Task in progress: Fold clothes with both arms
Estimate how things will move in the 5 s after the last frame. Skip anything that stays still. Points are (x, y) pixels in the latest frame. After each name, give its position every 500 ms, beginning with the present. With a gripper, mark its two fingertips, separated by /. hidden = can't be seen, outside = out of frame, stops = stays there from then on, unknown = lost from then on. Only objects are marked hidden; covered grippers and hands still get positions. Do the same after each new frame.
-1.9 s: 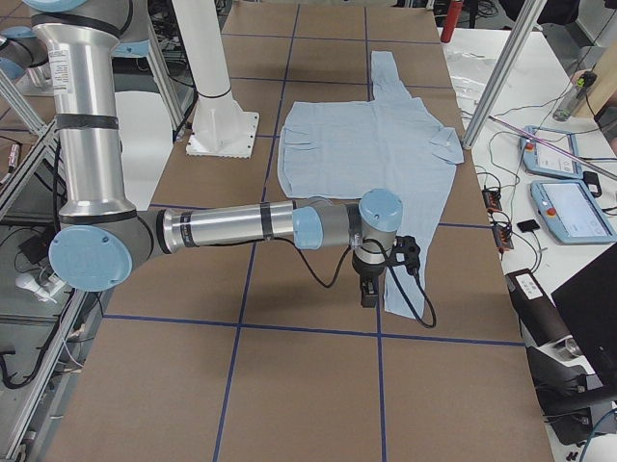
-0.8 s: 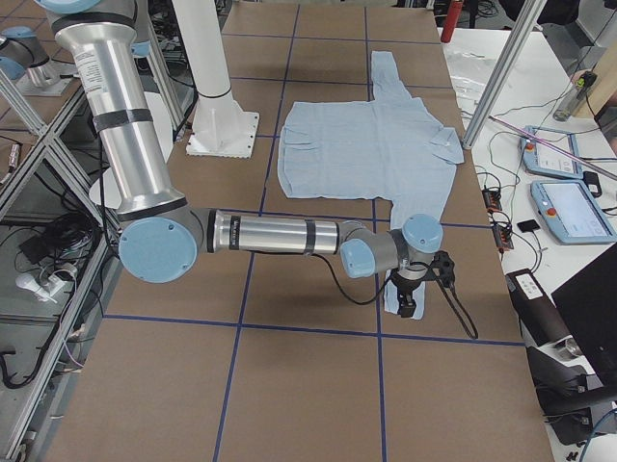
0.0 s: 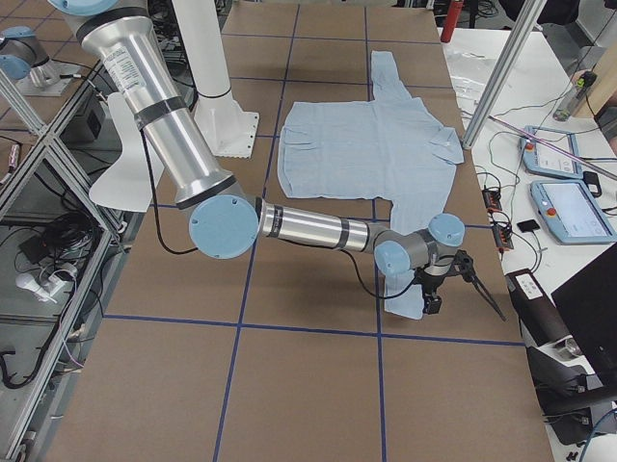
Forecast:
robot's right gripper: (416, 284)/(425, 311) (416, 292)/(424, 318) (416, 304)/(424, 326) (418, 307)/(424, 325) (419, 310)/(422, 322) (419, 319)/(419, 319) (420, 314)/(420, 314) (423, 302)/(423, 302) (421, 267)/(421, 267) (407, 203)/(407, 203) (407, 145)/(407, 145)

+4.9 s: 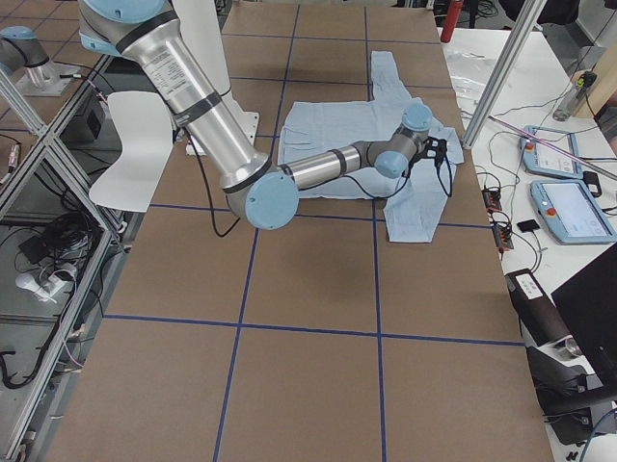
robot's left gripper: outside/(346, 2) outside/(344, 1) outside/(344, 1) (356, 1)/(350, 7) (375, 20)/(370, 28) (382, 33)/(380, 41) (376, 41)/(377, 47) (369, 46)/(370, 50) (367, 50)/(368, 55) (367, 53)/(368, 57) (372, 46)/(373, 50)
robot's right gripper: (407, 149)/(407, 149) (407, 111)/(407, 111) (400, 103)/(400, 103) (394, 96)/(393, 99) (394, 74)/(388, 88) (389, 90)/(381, 108) (382, 121)/(375, 141) (378, 135)/(371, 155) stops

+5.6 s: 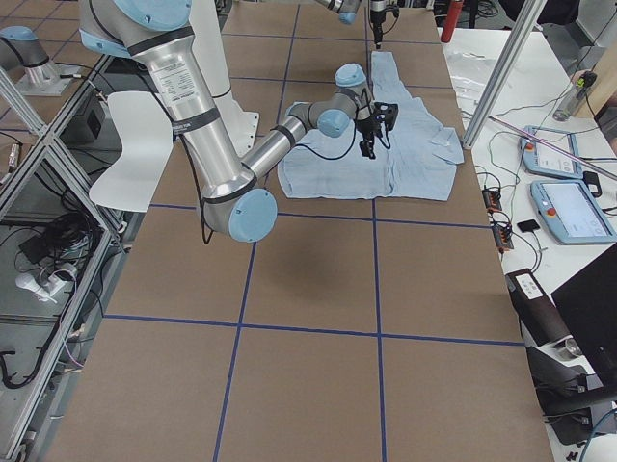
robot's left gripper: (376, 45)/(378, 50) (376, 47)/(378, 51) (374, 48)/(376, 52) (374, 49)/(375, 53) (373, 49)/(374, 54) (372, 51)/(373, 55) (373, 54)/(373, 54) (379, 52)/(379, 52) (390, 65)/(390, 65) (391, 102)/(391, 102) (385, 128)/(385, 128)
robot's right gripper: (379, 138)/(373, 158) (379, 139)/(373, 159) (379, 139)/(373, 158) (379, 138)/(373, 158) (379, 139)/(373, 158) (379, 138)/(373, 158) (379, 138)/(373, 158) (377, 137)/(370, 158) (377, 147)/(372, 168) (380, 163)/(375, 184) (378, 170)/(373, 192)

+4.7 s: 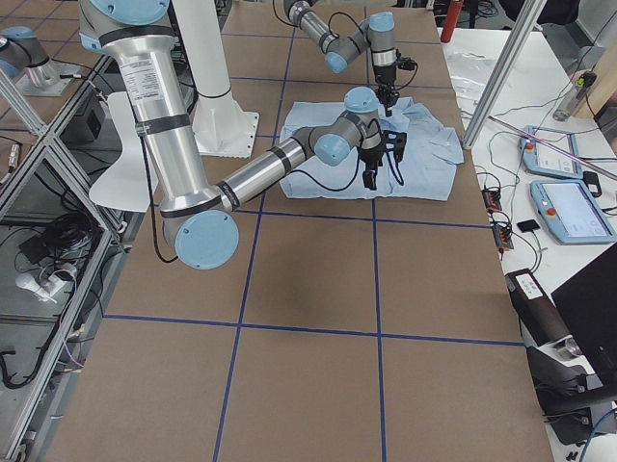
robot's left gripper: (389, 115)/(389, 115) (383, 133)/(383, 133) (380, 142)/(381, 142) (372, 129)/(381, 132) (351, 91)/(357, 92) (348, 78)/(352, 78) stops
robot's right gripper: (379, 166)/(374, 188) (378, 170)/(372, 192) (378, 172)/(372, 194) (374, 167)/(367, 188) (337, 159)/(326, 177) (303, 178)/(290, 193) (300, 185)/(288, 198) (300, 187)/(289, 199) stops

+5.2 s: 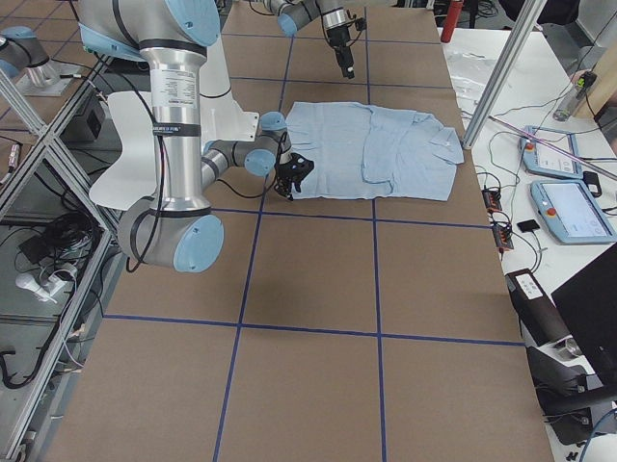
robot's left gripper: (347, 78)/(352, 79) (347, 78)/(352, 79) (347, 78)/(352, 79) (347, 78)/(352, 79) (343, 79)/(348, 82) (319, 85)/(323, 92) (304, 90)/(309, 98) stops

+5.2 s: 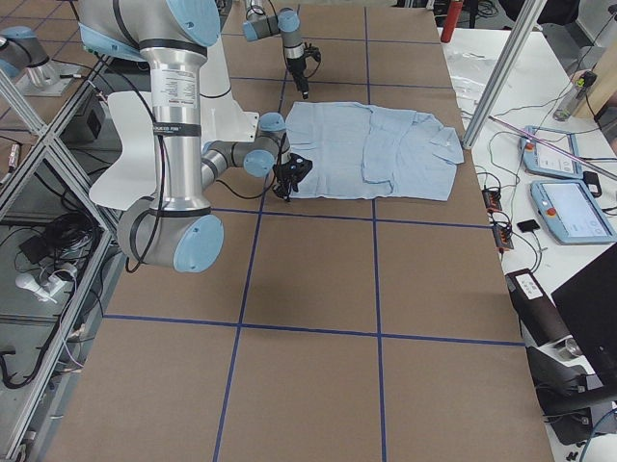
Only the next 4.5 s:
robot's left gripper: (301, 91)/(306, 99) (301, 91)/(306, 99) (294, 94)/(299, 102) (292, 98)/(296, 105) (293, 104)/(296, 110) (297, 104)/(299, 107) (297, 104)/(297, 104) (281, 93)/(281, 93) (297, 77)/(297, 77) (343, 68)/(343, 68)
robot's right gripper: (296, 193)/(289, 201) (293, 194)/(293, 194) (291, 190)/(291, 190) (291, 189)/(291, 190) (291, 189)/(291, 189) (292, 189)/(292, 189) (292, 187)/(292, 187) (277, 177)/(277, 177) (288, 158)/(288, 158) (337, 147)/(337, 147)

